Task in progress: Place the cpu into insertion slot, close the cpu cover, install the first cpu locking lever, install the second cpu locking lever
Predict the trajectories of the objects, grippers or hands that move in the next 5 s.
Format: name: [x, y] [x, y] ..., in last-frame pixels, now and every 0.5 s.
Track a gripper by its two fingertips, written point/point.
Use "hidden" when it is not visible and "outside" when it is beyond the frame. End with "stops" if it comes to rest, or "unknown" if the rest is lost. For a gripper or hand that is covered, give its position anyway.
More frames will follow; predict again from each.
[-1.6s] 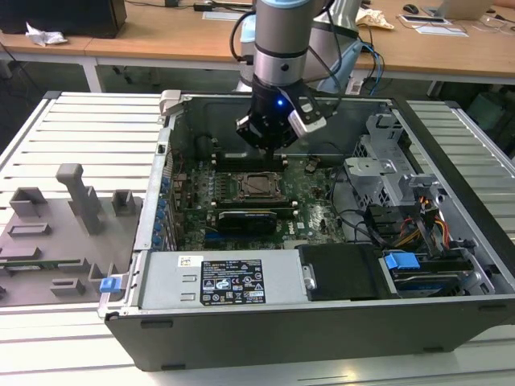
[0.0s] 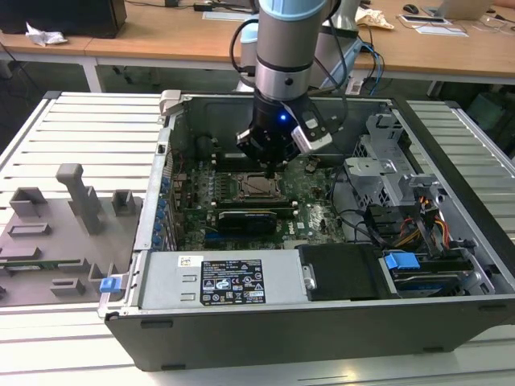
gripper: [270, 185]/[269, 185] [270, 189]/[270, 189] [270, 193]/[269, 194] [268, 196]/[267, 196] [262, 198]/[262, 198] [255, 199]/[255, 199] [253, 203]/[252, 203] [246, 205]/[246, 205] [246, 207]/[245, 207] [243, 210]/[243, 210] [241, 211]/[241, 211]

